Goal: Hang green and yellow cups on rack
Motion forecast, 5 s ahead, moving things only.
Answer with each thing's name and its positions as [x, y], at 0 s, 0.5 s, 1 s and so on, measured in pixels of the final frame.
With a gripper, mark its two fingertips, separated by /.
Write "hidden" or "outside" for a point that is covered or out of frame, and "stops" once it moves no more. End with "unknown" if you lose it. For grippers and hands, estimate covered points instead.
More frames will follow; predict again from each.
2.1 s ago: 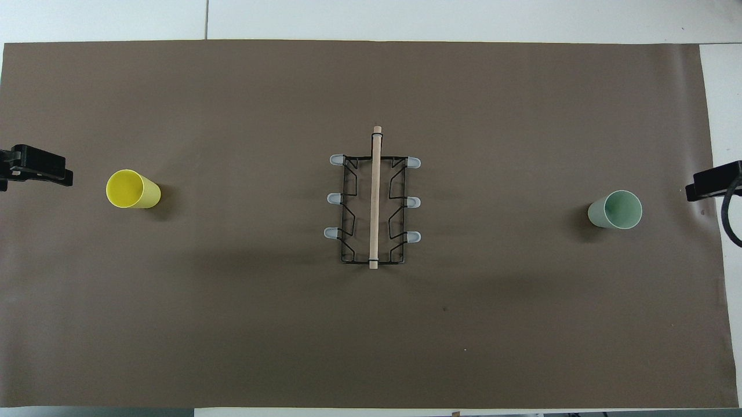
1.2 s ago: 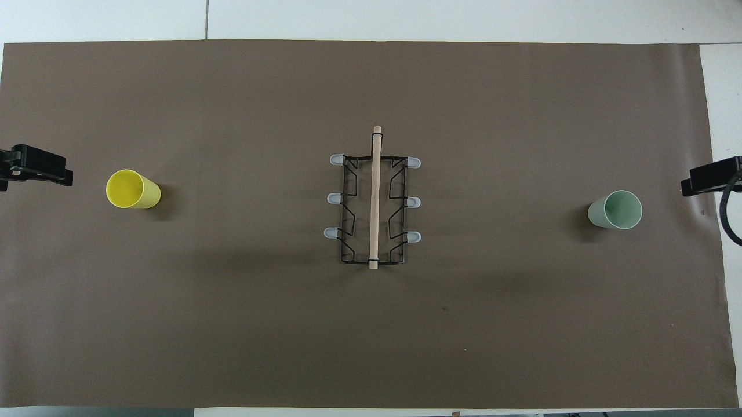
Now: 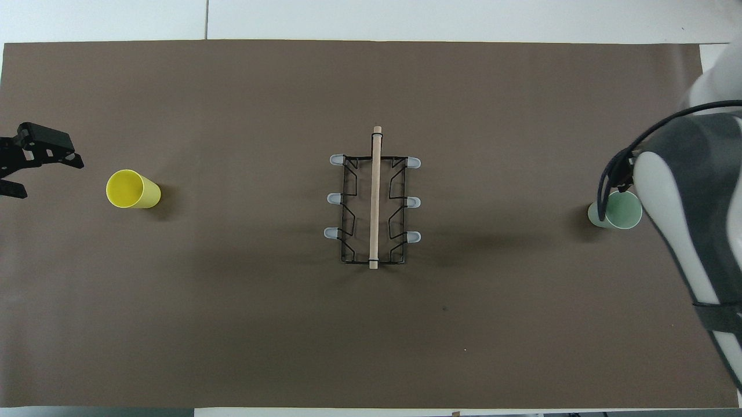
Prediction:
yellow cup: [132, 190] [132, 190] [132, 190] [132, 190] [133, 189] [135, 186] [115, 162] [136, 169] [171, 185] [237, 207] [267, 218]
green cup: [616, 210] [616, 210] [616, 210] [616, 210] [616, 210] [616, 210] [621, 206] [624, 208] [626, 211] [637, 218] [649, 205]
robot's left gripper: [74, 161]/[21, 190] [76, 147]/[66, 198] [80, 158]/[88, 201] [110, 175]/[124, 211] [128, 176]/[148, 209] [135, 171]/[156, 200] [118, 146]/[137, 170] [124, 136]/[135, 170] [173, 160]/[166, 196] [230, 180]/[215, 213] [275, 200]/[259, 231]
robot's right gripper: [685, 172]/[623, 185] [634, 155]/[598, 195] [577, 175]/[568, 219] [568, 186]/[576, 229] [573, 186]/[586, 225] [587, 189]/[600, 228] [599, 184]/[613, 223] [608, 187]/[621, 227] [616, 194]/[628, 234] [628, 201]/[634, 232] [645, 182]/[642, 214]

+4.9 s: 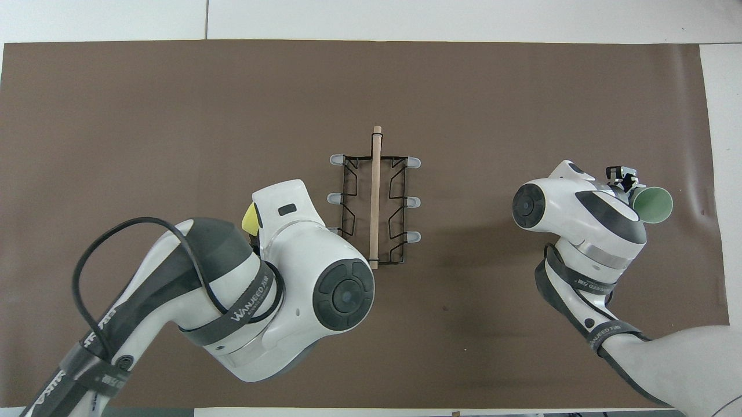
yellow cup: [262, 218] [287, 217] [308, 222] [317, 228] hidden [336, 234] stops
green cup: [649, 205] hidden hidden hidden [565, 189] [534, 181] [457, 188] [416, 211] [409, 222] [408, 232] [409, 245]
robot's left gripper: [272, 200]/[255, 232] [293, 202]/[277, 233] [313, 203]/[299, 234] [325, 208]/[308, 244] [324, 202]/[301, 247] [256, 185]/[216, 226] [187, 181]/[134, 203] [116, 177]/[63, 192] [95, 168]/[37, 179] [82, 176]/[20, 185] [85, 181]/[23, 189]
robot's right gripper: [641, 186]/[641, 217] [657, 185]/[645, 217] [661, 180]/[640, 209] [644, 178]/[620, 205] [594, 184]/[573, 205] [528, 173]/[518, 192] [428, 171]/[414, 195] [407, 199]/[394, 228] [404, 204]/[392, 233] [400, 213]/[387, 242] [405, 227]/[393, 255]

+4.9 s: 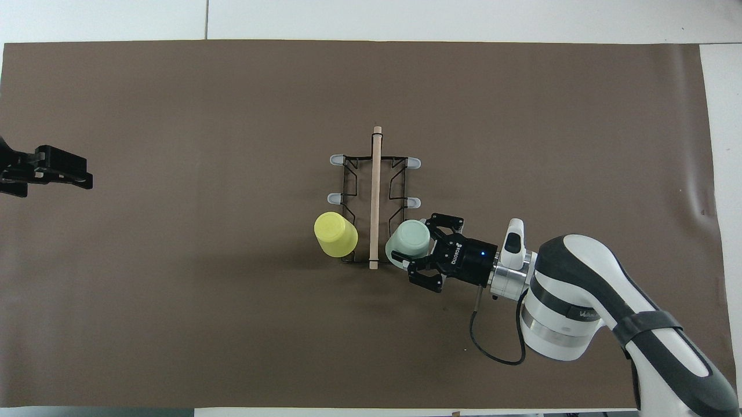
robot's right gripper: [404, 225]/[393, 254] [403, 229]/[391, 256] [407, 223]/[391, 262] [447, 216]/[436, 257] [518, 220]/[516, 261] [605, 204]/[597, 240] [674, 186]/[644, 217] outside/[691, 212] [741, 195]/[678, 206] outside/[683, 202] outside/[692, 199]

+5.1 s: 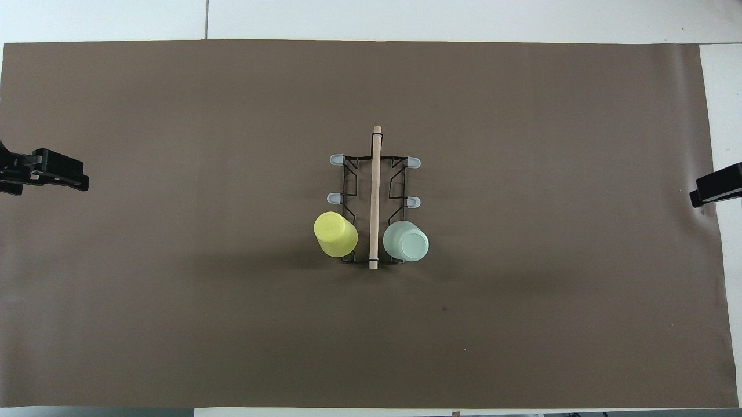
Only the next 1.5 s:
robot's right gripper: outside/[698, 199] outside/[712, 191] outside/[695, 187] outside/[695, 186]

